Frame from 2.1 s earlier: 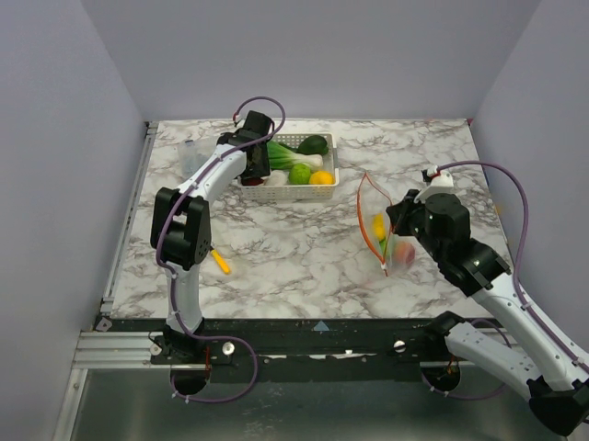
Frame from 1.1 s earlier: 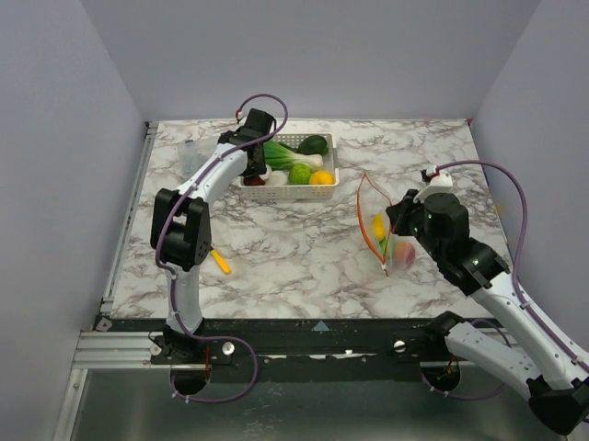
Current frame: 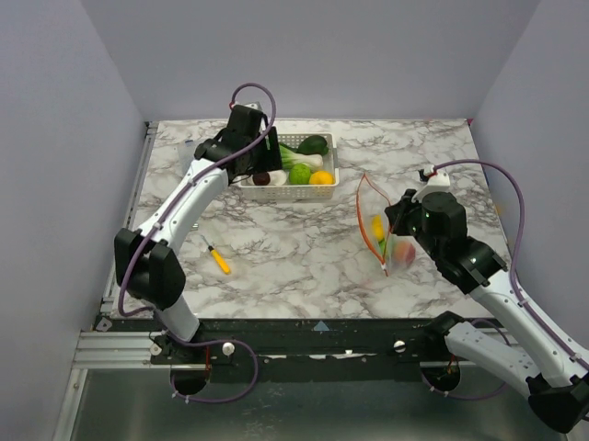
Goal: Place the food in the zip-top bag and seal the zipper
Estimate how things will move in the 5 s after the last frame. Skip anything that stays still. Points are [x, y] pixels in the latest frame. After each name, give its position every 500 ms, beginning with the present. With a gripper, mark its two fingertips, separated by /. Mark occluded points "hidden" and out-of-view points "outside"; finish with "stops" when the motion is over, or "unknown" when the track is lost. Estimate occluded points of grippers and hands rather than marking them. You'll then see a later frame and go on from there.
dark red plum: [261, 178] [261, 178] [261, 178] [276, 185] [306, 199] [346, 215] [378, 213] [387, 242] [397, 261] stops
robot's left gripper: [255, 167]/[279, 164] [246, 174]/[272, 173] [250, 176]/[269, 176] [256, 177]/[266, 177] [278, 176]/[289, 175] [352, 219]/[362, 222] [373, 211]/[383, 212] [363, 219]/[384, 220] [315, 204]/[338, 205] [267, 189]/[293, 189] [266, 170]/[291, 176]

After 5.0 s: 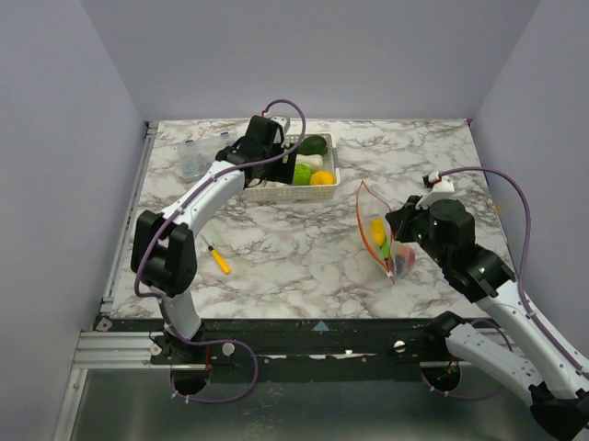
white mushroom cluster: [267, 176] [267, 176] [267, 176] [266, 179] [264, 181] [263, 182] [266, 180] [269, 176] [286, 164] [269, 177] [263, 178]
robot's left gripper: [266, 171]/[291, 176] [261, 169]/[286, 174] [260, 173]/[282, 178] [254, 178]/[276, 183] [248, 181]/[274, 185] [258, 185]/[273, 186] [264, 181]/[264, 181] [262, 166]/[262, 166] [287, 152]/[287, 152] [274, 169]/[289, 170] [248, 165]/[277, 164]

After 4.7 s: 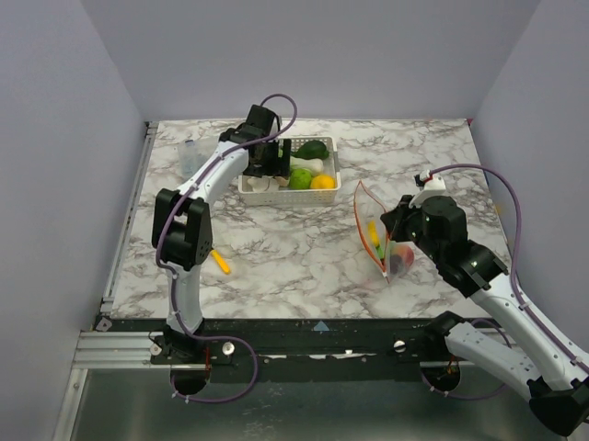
white mushroom cluster: [264, 179] [263, 177] [261, 176] [262, 175] [262, 175] [262, 176] [260, 178] [260, 171] [259, 163] [298, 177] [355, 236]
robot's left gripper: [262, 175]/[286, 176] [250, 155]/[278, 151] [250, 167]/[275, 155] [253, 171]/[270, 162] [259, 168]/[259, 168] [249, 170]/[268, 166] [250, 191]/[273, 185] [255, 182]/[260, 181] [251, 169]/[257, 168] [285, 189]/[291, 191] [337, 245]/[342, 247]

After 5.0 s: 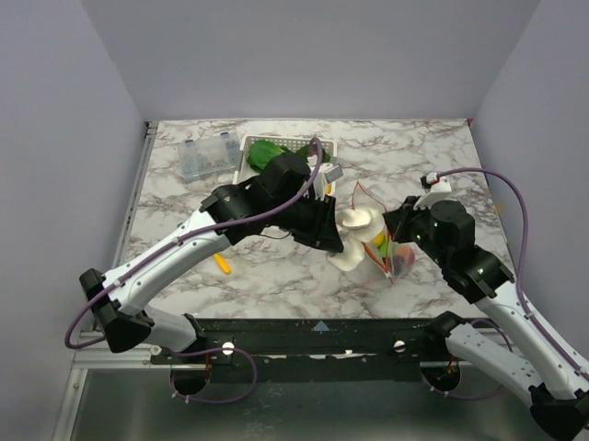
clear zip-top bag with orange zipper: [382, 237] [373, 244] [367, 248] [366, 250] [367, 250] [369, 247] [387, 242] [398, 239] [390, 242] stops
dark red plum: [397, 265] [382, 268] [374, 270] [377, 275] [380, 278] [383, 274] [399, 271] [408, 271] [401, 273] stops
white mushroom cluster: [355, 236] [359, 237] [361, 239] [364, 241] [366, 242] [369, 244] [385, 238] [396, 237] [393, 243] stops
pink peach: [403, 256] [389, 258] [383, 260] [386, 266] [387, 268] [387, 267] [407, 265] [418, 265] [408, 268] stops
yellow and green vegetable: [380, 242] [374, 252] [367, 257] [360, 262] [356, 265] [355, 266] [374, 260] [385, 257] [374, 262] stops
robot's left gripper: [337, 245]/[343, 247] [349, 243]/[355, 245] [358, 236]/[364, 237] [344, 229]/[369, 233] [320, 236]/[340, 239] [345, 241]/[358, 242] [375, 222]/[377, 222] [344, 215]/[362, 217] [282, 179]/[306, 176] [283, 174]/[308, 170] [291, 178]/[301, 176]
robot's right gripper: [384, 214]/[384, 214] [376, 215]/[376, 215] [368, 220]/[368, 220] [371, 218]/[371, 218] [374, 217]/[374, 217] [377, 215]/[377, 215] [409, 200]/[409, 200] [411, 208]/[411, 208] [403, 208]/[403, 208] stops

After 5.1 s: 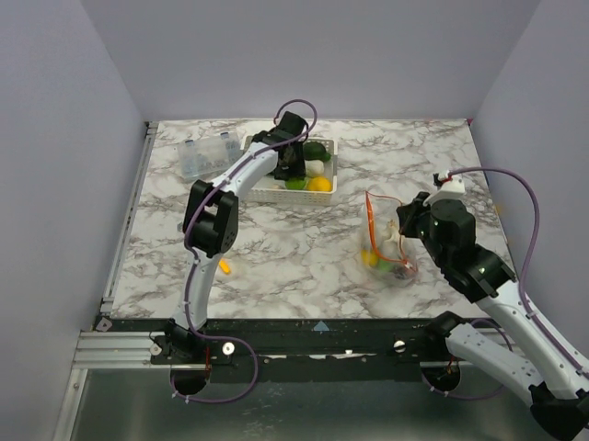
green lime: [295, 181] [315, 196] [358, 225] [385, 234] [380, 249] [375, 260] stops
yellow lemon: [318, 186] hidden hidden hidden hidden [318, 194] [318, 194] [318, 194] [318, 194] [317, 194] [336, 216]
robot's left gripper: [289, 179]/[300, 178] [293, 184]/[305, 184] [347, 231]/[358, 234] [378, 233]/[391, 235] [364, 230]/[392, 235] [318, 210]/[345, 218] [292, 189]/[319, 195] [302, 172]/[328, 177] [305, 190]/[329, 191] [305, 194]/[327, 194] [303, 178]/[325, 180]

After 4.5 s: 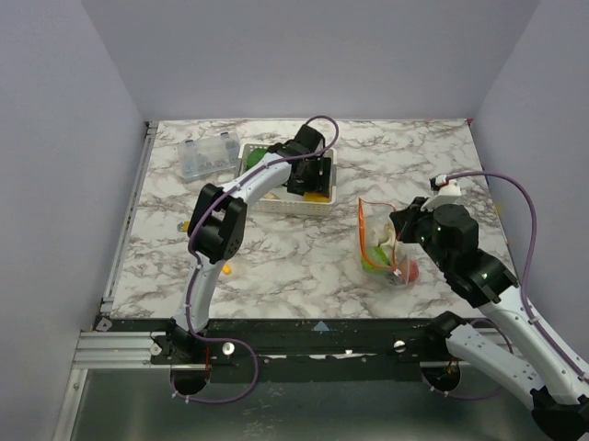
clear zip-top bag with orange zipper: [387, 245] [386, 246] [385, 247] [384, 248] [381, 249] [380, 250] [380, 251] [351, 253] [321, 255] [302, 252] [296, 249]
dark red plum: [395, 277] [393, 277] [392, 278] [390, 278] [387, 278] [385, 277] [385, 278] hidden hidden [312, 281] [311, 280]
white mushroom cluster: [387, 239] [387, 240] [388, 240] [387, 241] [383, 240] [379, 239] [375, 237] [345, 242] [314, 246] [297, 244] [288, 245]
green lime: [375, 259] [375, 259] [374, 260] [372, 260] [370, 260] [370, 259] [370, 261] [343, 266] [316, 271] [299, 270] [293, 268]
yellow lemon: [317, 194] [336, 215] [355, 237] [370, 243] [379, 250] [383, 258] [382, 261] [360, 266] [338, 271] [322, 265] [316, 261]
yellow and green vegetable: hidden hidden hidden hidden hidden hidden hidden hidden [299, 275] [285, 274] [279, 274]
robot's left gripper: [305, 194]/[326, 194] [303, 179]/[325, 180] [343, 239]/[358, 244] [366, 241]/[384, 238] [356, 237]/[383, 231] [333, 239]/[355, 239] [357, 239]/[358, 239] [331, 245]/[331, 245] [293, 251]/[293, 251] [276, 240]/[276, 240] [272, 237]/[273, 237]
robot's right gripper: [393, 213]/[393, 213] [393, 213]/[393, 213] [393, 212]/[393, 212] [393, 213]/[393, 213] [392, 214]/[392, 214] [391, 214]/[391, 214] [384, 218]/[384, 218] [354, 212]/[354, 212] [327, 223]/[340, 215] [335, 266]/[344, 245] [336, 262]/[343, 248]

